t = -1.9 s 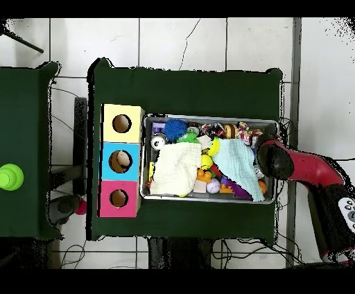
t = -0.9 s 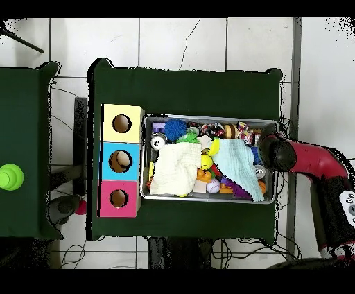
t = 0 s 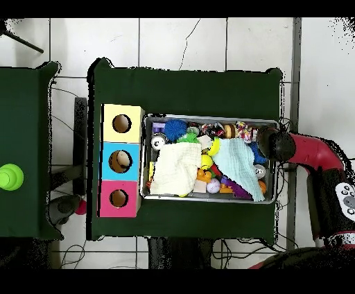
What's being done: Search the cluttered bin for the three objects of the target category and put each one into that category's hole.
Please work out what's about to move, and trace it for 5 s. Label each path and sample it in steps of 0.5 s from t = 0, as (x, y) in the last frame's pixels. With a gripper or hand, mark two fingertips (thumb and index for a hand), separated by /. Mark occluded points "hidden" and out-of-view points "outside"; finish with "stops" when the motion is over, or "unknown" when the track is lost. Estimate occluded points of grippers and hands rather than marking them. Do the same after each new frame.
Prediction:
tan plush mouse: hidden hidden (255, 145) (255, 151) (258, 152) (246, 149) (231, 150) (209, 158) (186, 165) (163, 171) (148, 178)
blue spiky ball: (258, 152) (259, 153) (261, 158) (260, 165) (261, 156) (261, 152) hidden hidden (262, 150) stops
gripper: (258, 130)/(265, 130) (261, 130)/(261, 130) (260, 139)/(260, 139) (262, 146)/(262, 146) (266, 143)/(266, 143) (254, 140)/(254, 140) (236, 142)/(236, 142) (215, 152)/(215, 152) (192, 158)/(192, 158) (168, 163)/(168, 163) (152, 171)/(152, 171)

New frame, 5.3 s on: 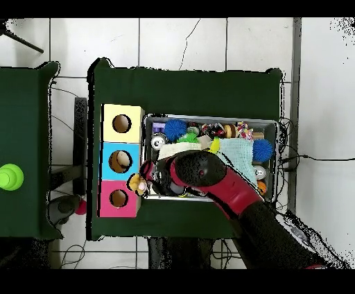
tan plush mouse: (138, 183) (127, 184) (121, 181) (111, 182) (108, 188) (110, 196) (110, 198) stops
gripper: (145, 175)/(145, 175) (134, 176)/(134, 176) (129, 172)/(129, 172) (118, 175)/(118, 175) (113, 182)/(113, 182) (116, 188)/(116, 188) (116, 190)/(117, 191) (112, 192)/(122, 196) (113, 195)/(123, 198) (115, 198)/(125, 200) (115, 200)/(126, 200)

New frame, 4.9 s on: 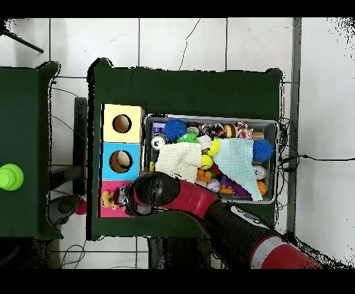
tan plush mouse: (110, 200) (111, 201) (117, 199) stops
cream cloth: (176, 169) (176, 169) (176, 169) (176, 169) (176, 169) (176, 169) (176, 169) (175, 170) (175, 169) (177, 168) (183, 164)
green spiky toy: (189, 143) (189, 143) (189, 143) (189, 143) (189, 143) (189, 143) (189, 143) (187, 145) (187, 144) (191, 143) (197, 142)
toy hamburger: (230, 131) (230, 131) (230, 131) (230, 131) (230, 131) (230, 131) (230, 131) (230, 131) (230, 131) (231, 131) (237, 131)
gripper: (115, 200)/(126, 200) (117, 202)/(128, 200) (143, 193)/(153, 188) (166, 180)/(175, 175) (180, 169)/(190, 164) (188, 163)/(198, 159) (184, 152)/(194, 149) (184, 155)/(189, 154) (189, 151)/(189, 151) (198, 153)/(198, 153) (210, 152)/(210, 152)

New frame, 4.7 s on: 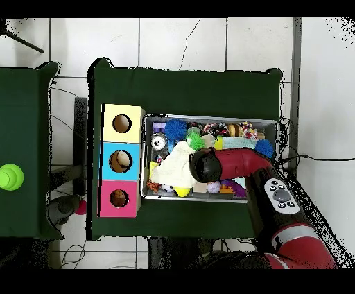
cream cloth: (180, 166) (185, 163) (190, 161) (193, 162) (198, 163) (207, 167) (222, 176) (229, 175) (229, 163) (227, 149) (224, 148)
light blue cloth: (241, 165) (243, 165) (245, 165) (247, 165) (248, 165) (249, 166) (251, 166) (250, 166) (250, 168) stops
green spiky toy: (194, 143) (199, 141) (203, 141) (205, 141) (208, 142) (216, 147) (235, 168) (247, 184) (247, 161) (241, 132) (236, 131)
blue spiky ball: (264, 150) hidden hidden hidden hidden (265, 158) (265, 158) hidden hidden (265, 158) (265, 158)
yellow smiley ball: hidden hidden hidden hidden hidden (235, 169) (257, 177) (271, 178) (269, 175) stops
toy hamburger: (234, 130) (240, 131) (243, 131) (244, 131) (245, 131) (246, 131) hidden (247, 130) (247, 130) hidden hidden
wooden cube: (208, 141) (213, 139) (217, 138) (218, 138) (219, 138) (219, 138) (219, 140) (219, 140) (219, 140) (219, 140) hidden
green plastic cup: (9, 177) (9, 177) (9, 177) (9, 177) (9, 177) (9, 177) (9, 177) (9, 177) (10, 180) (7, 185) (9, 172)
human hand: outside outside outside outside outside outside outside (0, 127)/(2, 138) (0, 170)/(1, 177) (1, 184)/(7, 198) (7, 169)/(16, 182)
gripper: (203, 154)/(203, 154) (212, 151)/(212, 151) (216, 150)/(216, 150) (218, 150)/(218, 150) (222, 149)/(222, 149) (229, 157)/(229, 157) (240, 172)/(240, 172) (248, 177)/(248, 177) (246, 158)/(246, 158) (247, 141)/(247, 141) (242, 140)/(242, 140)

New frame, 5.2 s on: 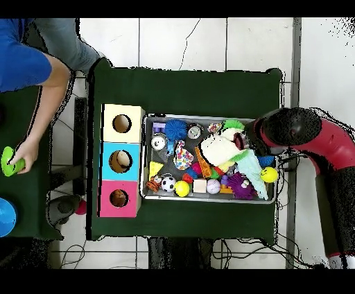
cream cloth: (223, 147) (210, 155) (192, 159) (188, 153) stops
light blue cloth: (251, 169) (251, 175) (252, 177) stops
green spiky toy: (233, 130) (218, 140) (198, 145) (193, 135) (193, 133) stops
green plastic cup: (12, 162) (4, 168) stops
human hand: (11, 163)/(20, 173) (11, 173)/(21, 185) (1, 144)/(4, 151) outside outside outside outside outside outside outside outside
gripper: (236, 141)/(236, 141) (219, 153)/(219, 153) (200, 157)/(200, 157) (195, 147)/(195, 147) (193, 142)/(200, 140) (191, 145)/(201, 142) (196, 146)/(206, 142) (208, 149)/(217, 144) (220, 148)/(229, 142) (226, 151)/(235, 145) (223, 161)/(231, 155)

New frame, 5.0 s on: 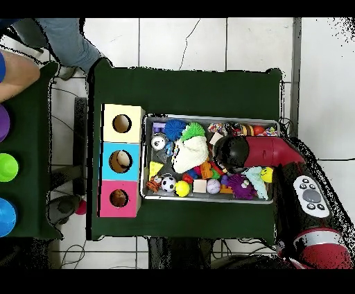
gripper: (223, 161)/(232, 155) (218, 167)/(226, 161) (222, 165)/(222, 165) (222, 164)/(222, 164) (216, 163)/(216, 163) (212, 169)/(212, 169) (220, 169)/(220, 169) (223, 165)/(228, 162) (222, 160)/(231, 154) (226, 164)/(235, 158) (229, 171)/(238, 166)

